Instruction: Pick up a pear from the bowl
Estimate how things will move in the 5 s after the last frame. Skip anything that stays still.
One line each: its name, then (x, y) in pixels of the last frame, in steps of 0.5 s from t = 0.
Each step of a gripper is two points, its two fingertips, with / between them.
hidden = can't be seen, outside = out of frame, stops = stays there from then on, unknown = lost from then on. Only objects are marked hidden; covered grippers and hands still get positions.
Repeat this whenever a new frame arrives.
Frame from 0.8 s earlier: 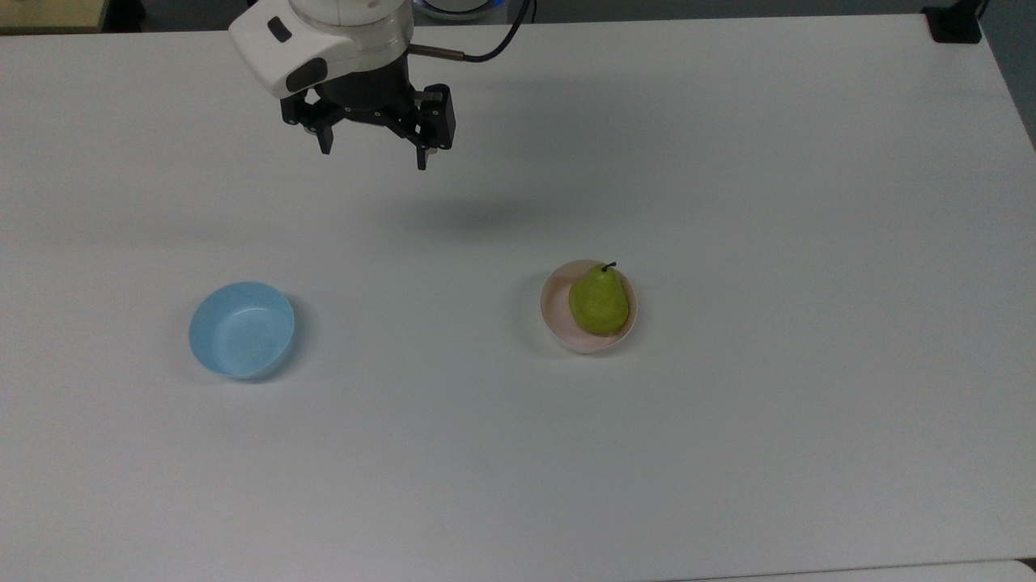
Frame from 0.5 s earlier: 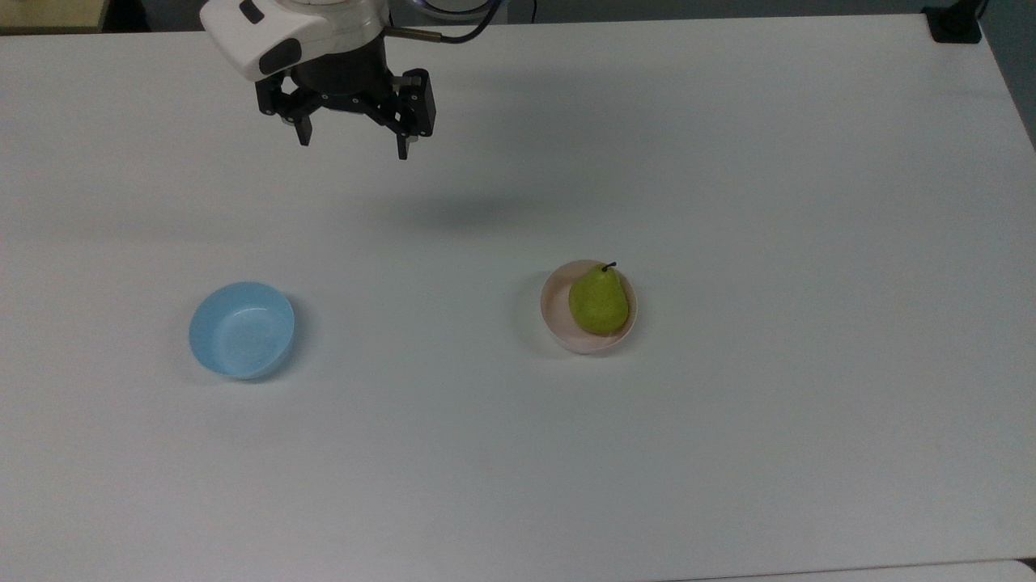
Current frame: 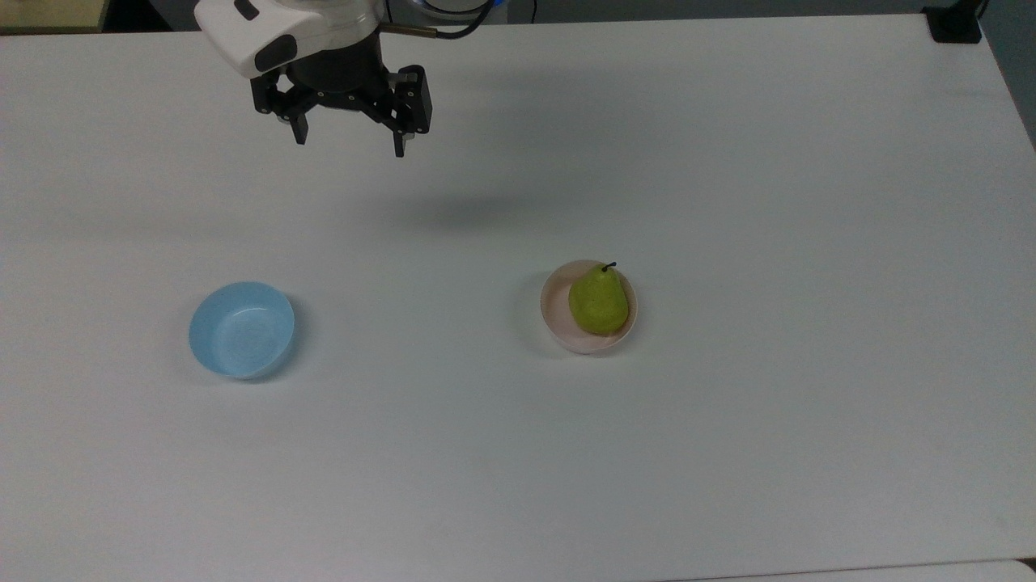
green pear: (599, 301) (599, 301) (599, 301) (599, 301) (599, 301) (596, 302) (592, 305) (546, 290) (449, 292) (414, 301) (416, 306)
gripper: (307, 140)/(396, 151) (307, 140)/(397, 151) (346, 155)/(436, 160) (470, 242)/(552, 234) (558, 281)/(629, 266) (571, 303)/(621, 292) (573, 304)/(614, 295) (550, 282)/(597, 275) (388, 283)/(436, 281) (394, 303)/(437, 300) (360, 291)/(438, 289)

